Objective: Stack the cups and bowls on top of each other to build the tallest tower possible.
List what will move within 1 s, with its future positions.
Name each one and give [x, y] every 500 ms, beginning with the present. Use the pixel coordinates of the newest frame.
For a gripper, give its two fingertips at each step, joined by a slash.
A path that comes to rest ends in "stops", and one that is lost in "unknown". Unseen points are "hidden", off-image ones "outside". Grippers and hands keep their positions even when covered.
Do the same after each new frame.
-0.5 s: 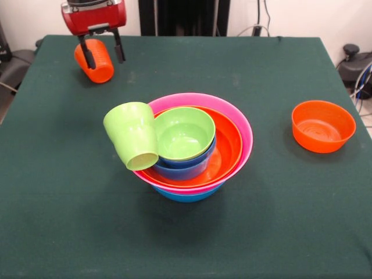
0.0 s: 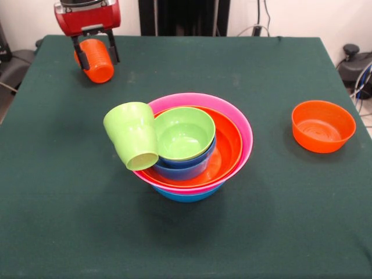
gripper: [114, 63]/[93, 67] [112, 53]/[89, 57] [113, 25]/[88, 29]

